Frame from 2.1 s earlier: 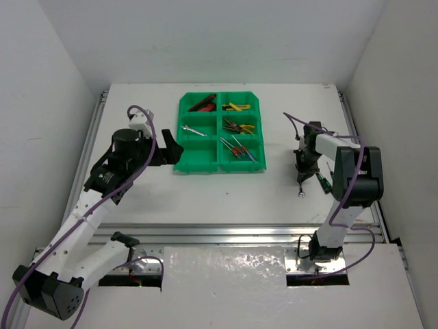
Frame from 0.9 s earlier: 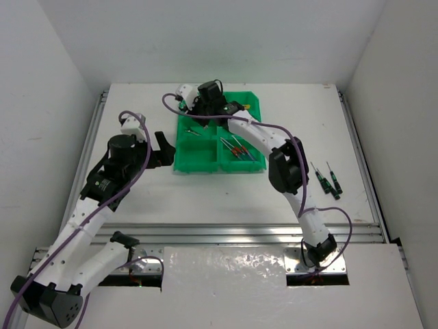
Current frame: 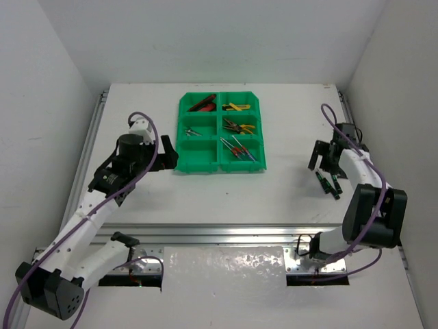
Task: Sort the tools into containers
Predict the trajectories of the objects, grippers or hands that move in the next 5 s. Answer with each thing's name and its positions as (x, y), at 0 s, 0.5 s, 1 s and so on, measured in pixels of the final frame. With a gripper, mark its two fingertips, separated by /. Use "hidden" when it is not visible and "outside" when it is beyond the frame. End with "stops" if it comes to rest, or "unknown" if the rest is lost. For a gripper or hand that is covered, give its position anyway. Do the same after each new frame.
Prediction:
black and green screwdriver: (335, 180) (335, 180) (335, 180) (332, 181) (327, 156) (275, 140) (217, 134) (199, 151) (196, 158) stops
black and green screwdriver: (321, 180) (321, 180) (321, 180) (313, 179) (311, 165) hidden (328, 156) hidden (333, 145) (335, 146) (335, 148)
black and green screwdriver: (330, 187) (330, 187) (330, 187) (316, 184) (310, 173) (314, 166) hidden hidden (318, 162) stops
robot's left gripper: (154, 156)/(177, 155) (158, 161)/(182, 162) (161, 162)/(185, 164) (163, 163)/(187, 166) (163, 164)/(187, 166) (162, 164)/(186, 166) (157, 161)/(182, 162) (157, 161)/(181, 162) (156, 161)/(180, 161) (159, 162)/(183, 163) (160, 162)/(184, 164)
robot's right gripper: (313, 168)/(335, 175) (317, 175)/(334, 180) (324, 168)/(332, 169) (332, 173)/(334, 173) (330, 148)/(330, 148) (277, 132)/(277, 132) (203, 125)/(203, 125) (196, 142)/(203, 125) (295, 108)/(317, 105) (320, 133)/(340, 134) (321, 144)/(337, 145)

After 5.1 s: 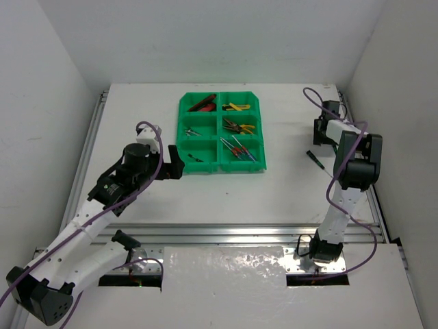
black and green screwdriver: (335, 149) (336, 151) (337, 149) (327, 144) (302, 141) (272, 141) (209, 134) (195, 153) stops
black and green screwdriver: (318, 162) (318, 162) (318, 162) (318, 162) (314, 168) (308, 178) (306, 187) (308, 196) (312, 204) (317, 211) (321, 215)
robot's left gripper: (160, 162)/(184, 164) (161, 162)/(185, 164) (161, 163)/(185, 165) (162, 163)/(186, 165) (164, 162)/(187, 165) (161, 162)/(185, 164) (153, 158)/(177, 158) (150, 157)/(175, 157) (153, 158)/(177, 158) (156, 159)/(179, 160) (157, 159)/(180, 160)
robot's right gripper: (322, 143)/(336, 144) (324, 145)/(337, 148) (328, 145)/(340, 148) (329, 143)/(329, 143) (309, 150)/(309, 150) (271, 134)/(271, 134) (211, 136)/(211, 136) (207, 158)/(215, 141) (282, 173)/(306, 180) (311, 198)/(324, 216) (313, 209)/(319, 217)

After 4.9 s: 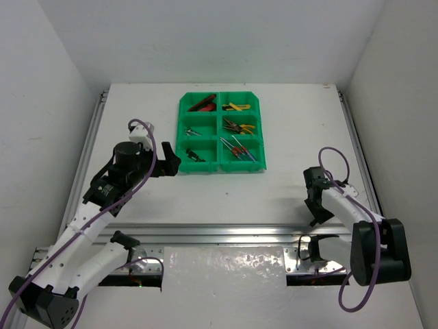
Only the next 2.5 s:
black and green screwdriver: (322, 216) (314, 205) (252, 149) (216, 148) (203, 151) (203, 151)
robot's left gripper: (157, 159)/(180, 160) (157, 159)/(180, 160) (154, 158)/(178, 159) (145, 154)/(169, 153) (137, 154)/(161, 150) (103, 148)/(129, 136)
robot's right gripper: (314, 210)/(320, 220) (313, 207)/(313, 207) (255, 144)/(255, 144) (204, 138)/(204, 138) (210, 154)/(224, 136) (302, 168)/(332, 166)

